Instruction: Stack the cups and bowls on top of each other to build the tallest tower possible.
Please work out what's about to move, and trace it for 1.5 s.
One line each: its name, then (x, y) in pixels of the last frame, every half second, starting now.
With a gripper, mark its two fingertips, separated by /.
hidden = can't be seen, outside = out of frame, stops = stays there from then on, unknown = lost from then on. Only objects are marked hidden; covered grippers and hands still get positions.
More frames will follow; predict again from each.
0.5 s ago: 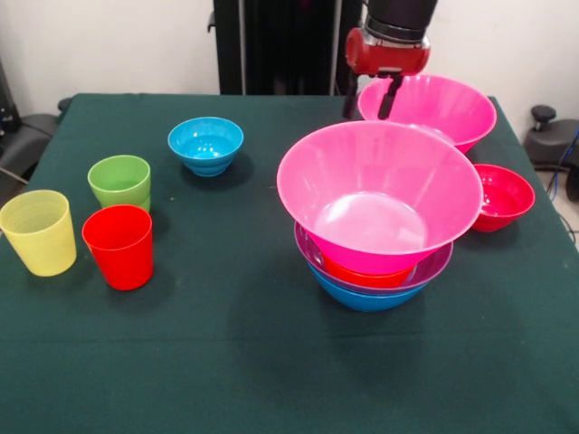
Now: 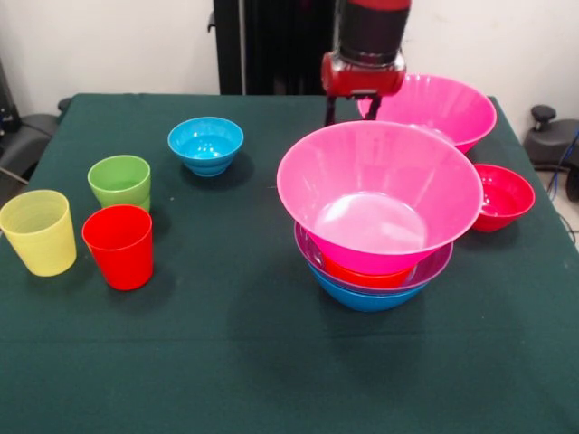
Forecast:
large pink bowl: (427, 119) (429, 118) (439, 114) (440, 113)
gripper: (366, 137)/(339, 138) (377, 144)/(350, 148) (404, 139)/(377, 143) (406, 124)/(376, 123)

